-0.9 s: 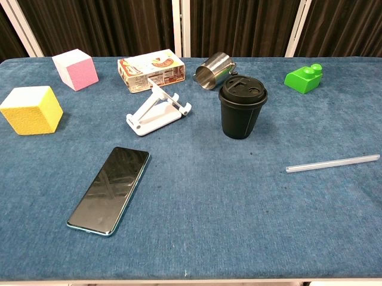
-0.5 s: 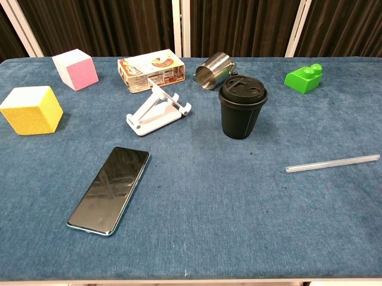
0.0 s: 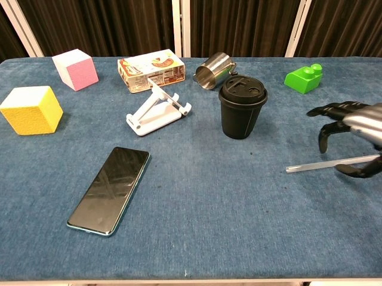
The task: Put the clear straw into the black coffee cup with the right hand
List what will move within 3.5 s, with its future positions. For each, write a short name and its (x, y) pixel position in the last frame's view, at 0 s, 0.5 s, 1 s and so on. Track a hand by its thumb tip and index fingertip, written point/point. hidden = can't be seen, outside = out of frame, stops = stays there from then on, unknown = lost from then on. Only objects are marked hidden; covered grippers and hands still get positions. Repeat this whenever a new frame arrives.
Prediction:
clear plastic straw: (333, 163) (334, 164) (326, 141) (294, 18) (252, 29) (240, 45) (242, 57) (254, 93)
right five-fingered robot hand: (336, 167)/(323, 151) (324, 171)/(320, 162) (314, 144)/(312, 134) (296, 0)/(294, 0) (248, 6)/(249, 0) (235, 27)/(236, 16) (232, 45)/(232, 14) (287, 31)/(306, 0)

